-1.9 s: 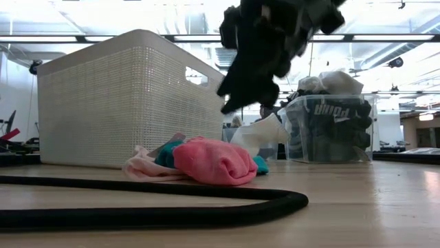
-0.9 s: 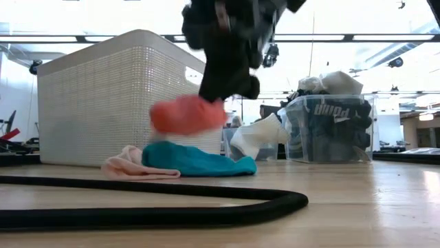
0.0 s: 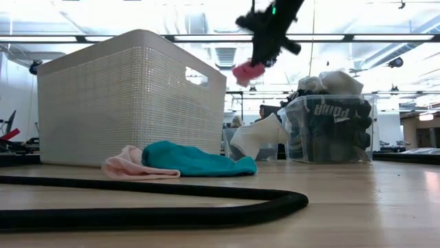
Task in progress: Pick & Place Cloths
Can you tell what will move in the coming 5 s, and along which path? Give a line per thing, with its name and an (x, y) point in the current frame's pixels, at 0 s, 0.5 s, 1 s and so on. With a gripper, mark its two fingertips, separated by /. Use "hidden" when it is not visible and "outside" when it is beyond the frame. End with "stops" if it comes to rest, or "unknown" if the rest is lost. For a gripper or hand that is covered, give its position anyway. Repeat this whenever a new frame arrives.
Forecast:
coral pink sock: (247, 72) (249, 107) (250, 128) hidden hidden hidden (250, 128) stops
teal sock: (195, 161) (195, 161) (195, 161) (195, 161) (197, 160) (213, 137) (250, 70) (260, 101) (264, 111) (267, 121) (267, 121)
robot's right gripper: (251, 67)/(252, 68) (254, 110)/(257, 111) (241, 89)/(253, 95) (219, 74)/(230, 86) (222, 161)/(231, 164) (230, 122)/(230, 122) (263, 54)/(263, 54) (258, 94)/(258, 94) (249, 100)/(255, 104) (238, 55)/(248, 67) (222, 71)/(232, 83)

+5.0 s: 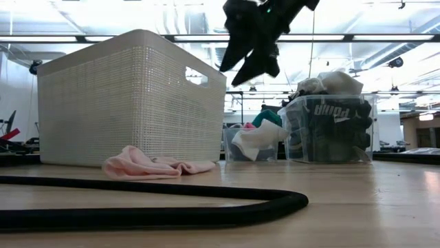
pale pink sock: (154, 165) (154, 165) (154, 165) (162, 158) (194, 123) (226, 88) (246, 77) (248, 100) (250, 118) stops
robot's right gripper: (222, 71)/(232, 83) (194, 116)/(208, 127) (183, 168)/(203, 173) (214, 184)/(215, 184) (241, 106)/(241, 106) (249, 44)/(249, 44) (259, 53)/(259, 53) (255, 100)/(258, 100) (241, 70)/(252, 77) outside outside

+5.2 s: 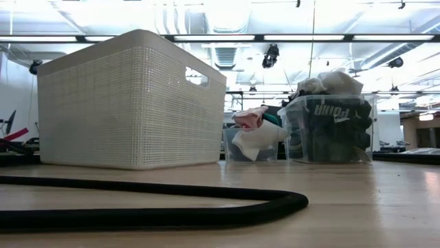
robot's right gripper: outside outside outside outside (383, 23)/(383, 23) (382, 28)/(382, 28) stops

